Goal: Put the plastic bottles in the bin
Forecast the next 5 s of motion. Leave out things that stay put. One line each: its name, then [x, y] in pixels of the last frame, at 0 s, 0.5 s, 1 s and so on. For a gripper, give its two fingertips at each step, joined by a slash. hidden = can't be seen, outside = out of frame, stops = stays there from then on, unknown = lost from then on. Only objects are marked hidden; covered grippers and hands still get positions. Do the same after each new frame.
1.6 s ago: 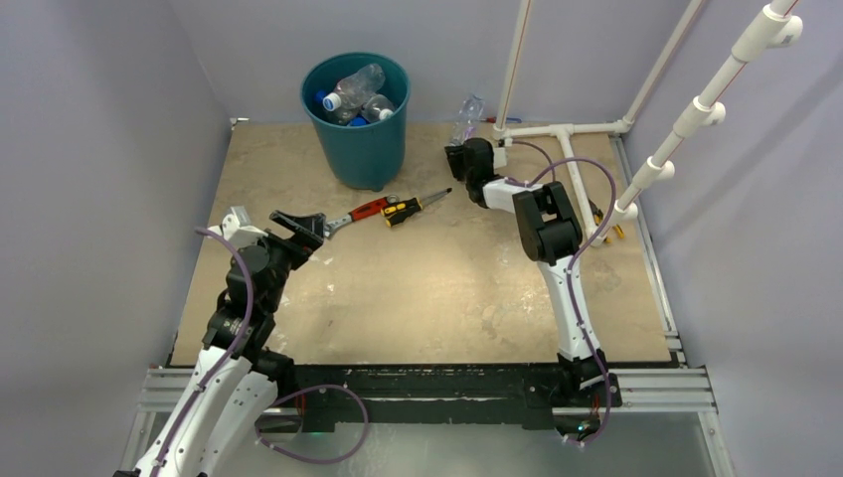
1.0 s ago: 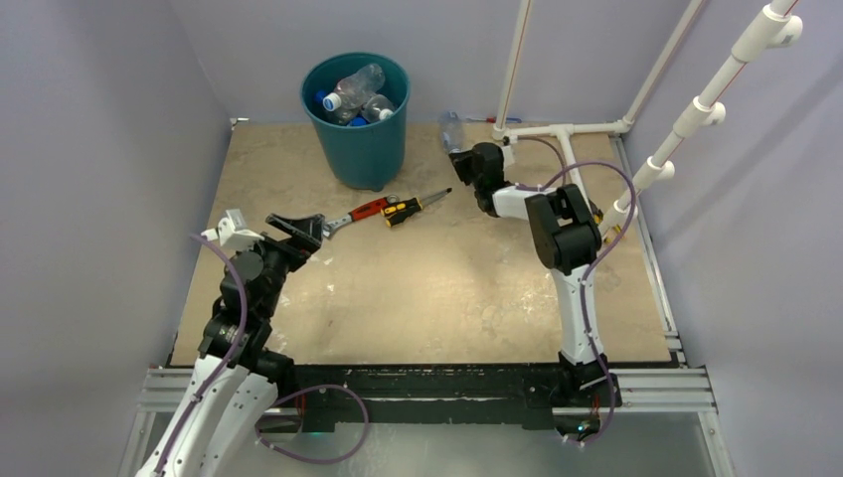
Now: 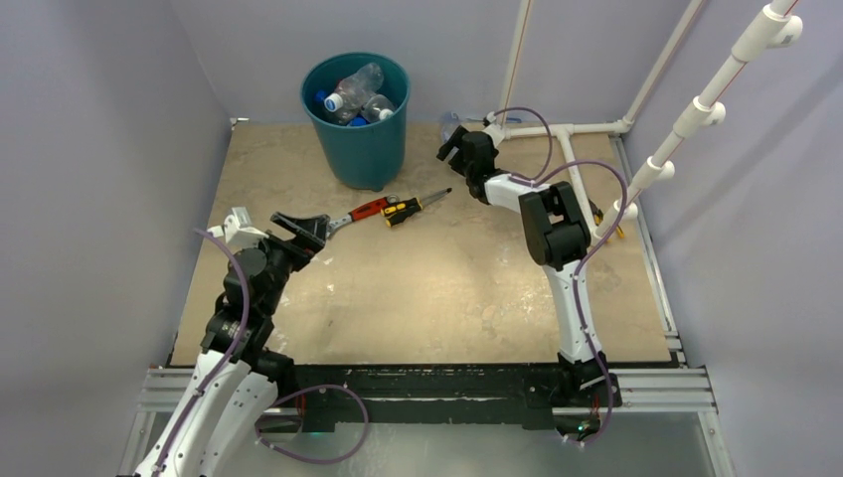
clear plastic bottle with blue label: [453, 132] [454, 132] [454, 132] [458, 137] [441, 179] [432, 221] [423, 232] [427, 239] [430, 247] [434, 253] [434, 253]
robot's left gripper: [303, 236]/[325, 217] [303, 235]/[325, 216] [302, 235]/[324, 217] [284, 227]/[306, 211] [321, 213]/[342, 207] [343, 171]/[366, 195] [355, 185]/[379, 226] [404, 225]/[416, 271] [417, 215]/[424, 265] [428, 223]/[431, 271] [433, 236]/[438, 285]
robot's right gripper: [443, 149]/[466, 162] [448, 148]/[464, 158] [452, 151]/[461, 157] [458, 161]/[469, 167] [455, 218]/[466, 218] [462, 262]/[470, 255] [458, 263]/[470, 255] [465, 257]/[477, 246] [462, 263]/[473, 252] [461, 260]/[472, 249] [461, 256]/[472, 245]

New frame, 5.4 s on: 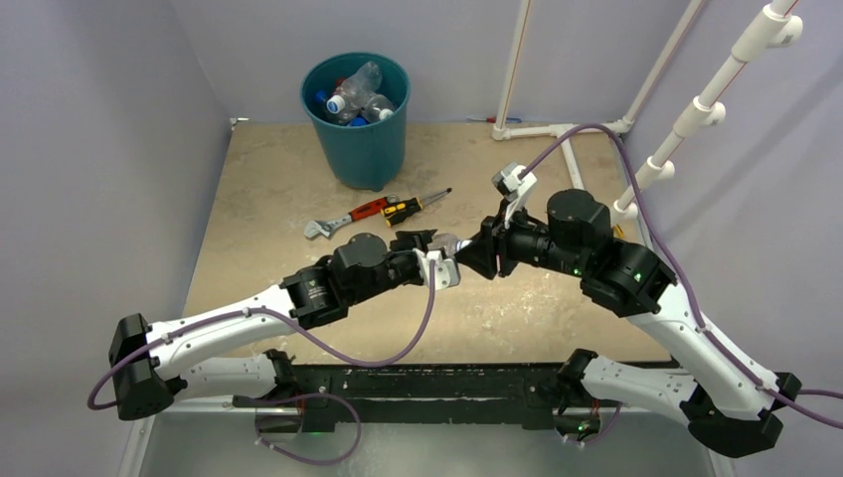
clear plastic bottle with blue label: [433, 249] [431, 242] [429, 235] [422, 248] [409, 270] [418, 276] [421, 278] [416, 243] [404, 164] [382, 97] [383, 76]
robot's left gripper: [438, 232]/[444, 252] [440, 226]/[446, 237] [449, 227]/[456, 237] [445, 240]/[452, 249] [431, 267]/[436, 276] [441, 276]/[447, 285] [442, 273]/[447, 282] [416, 250]/[443, 282] [300, 220]/[330, 236] [299, 227]/[332, 237] [290, 232]/[324, 238]
robot's right gripper: [456, 254]/[466, 243] [475, 254]/[498, 218] [472, 258]/[495, 226] [472, 256]/[494, 225] [469, 263]/[487, 238] [430, 242]/[444, 221] [421, 247]/[431, 232] [419, 233]/[424, 226] [433, 86]/[443, 83] [399, 47]/[411, 45] [396, 43]/[408, 42]

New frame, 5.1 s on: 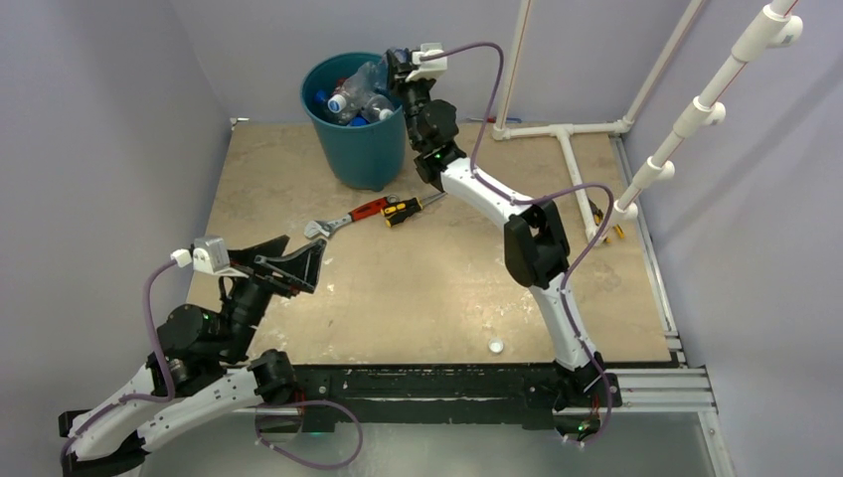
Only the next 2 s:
clear plastic bottle with blue label: [386, 75] [379, 96] stops
robot's left gripper: [289, 233]/[323, 238] [291, 235]/[327, 239] [295, 236]/[332, 237] [299, 242]/[343, 233] [313, 249]/[356, 239]
robot's right gripper: [390, 51]/[402, 50] [357, 75]/[389, 65] [368, 40]/[412, 28] [431, 136]/[469, 118] [479, 212]/[515, 207]

